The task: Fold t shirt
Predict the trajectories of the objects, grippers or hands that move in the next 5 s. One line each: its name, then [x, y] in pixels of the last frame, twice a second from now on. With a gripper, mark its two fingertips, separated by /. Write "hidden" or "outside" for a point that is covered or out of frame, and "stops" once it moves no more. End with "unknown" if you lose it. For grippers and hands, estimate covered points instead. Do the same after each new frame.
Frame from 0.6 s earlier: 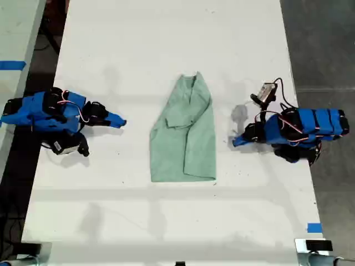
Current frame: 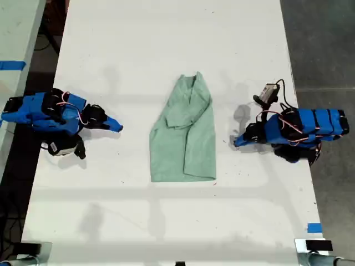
green cloth: [185, 134] [185, 134] [185, 134] [172, 136] [175, 134] stops
robot's left gripper: [120, 132]/[120, 132] [126, 139]/[131, 139] [149, 155]/[158, 156] [139, 152]/[140, 152] [156, 147]/[156, 147] [172, 146]/[172, 146] [174, 148]/[185, 150] [160, 129]/[160, 129] [120, 119]/[120, 119] [123, 128]/[123, 128] [123, 129]/[123, 128]

